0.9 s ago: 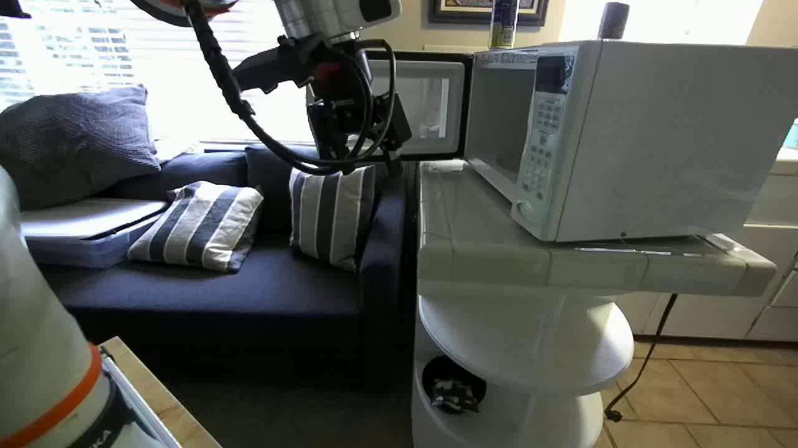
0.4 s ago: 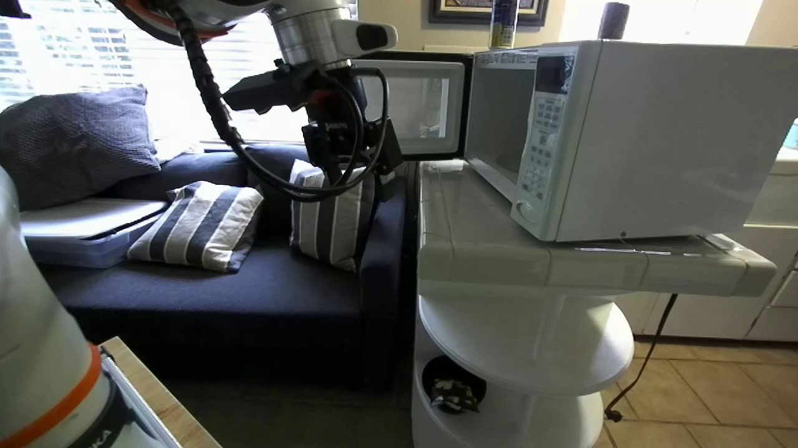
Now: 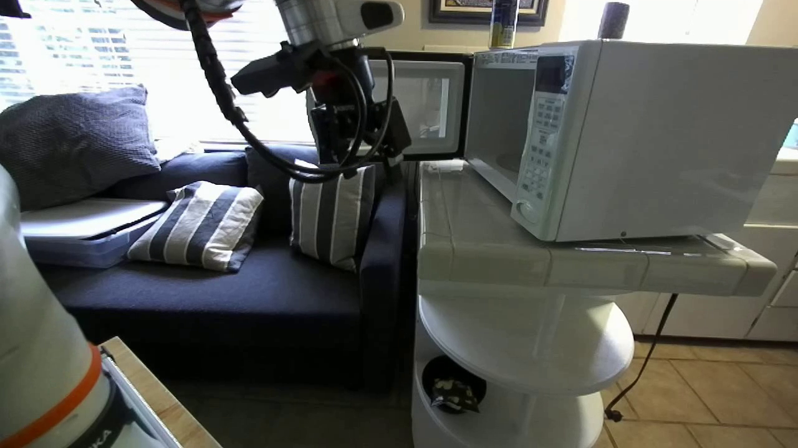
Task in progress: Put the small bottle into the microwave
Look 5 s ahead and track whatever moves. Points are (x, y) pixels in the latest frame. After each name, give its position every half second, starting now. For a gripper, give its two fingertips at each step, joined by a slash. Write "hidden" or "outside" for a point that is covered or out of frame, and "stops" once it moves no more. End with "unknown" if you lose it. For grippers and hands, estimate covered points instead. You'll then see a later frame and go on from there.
gripper: (395, 183)/(353, 180) (451, 92)/(410, 95) (507, 5)/(461, 15) outside outside outside outside outside outside/(582, 2) outside/(598, 8) outside/(603, 1)

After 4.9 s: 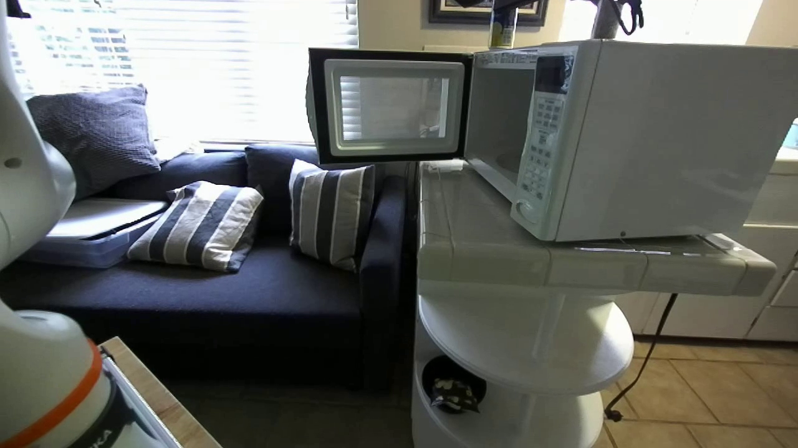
small gray cylindrical bottle: (606, 20) (550, 3) (483, 12) (448, 55) (462, 118) (485, 127) (504, 132) (516, 140) (519, 147) stops
gripper: outside/(605, 3) outside outside (456, 46)/(452, 45) (468, 117)/(465, 113) (493, 119)/(488, 114) (512, 124)/(505, 119) (524, 131)/(516, 127) (526, 138)/(517, 134) (523, 136)/(510, 128) (500, 107)/(492, 109)

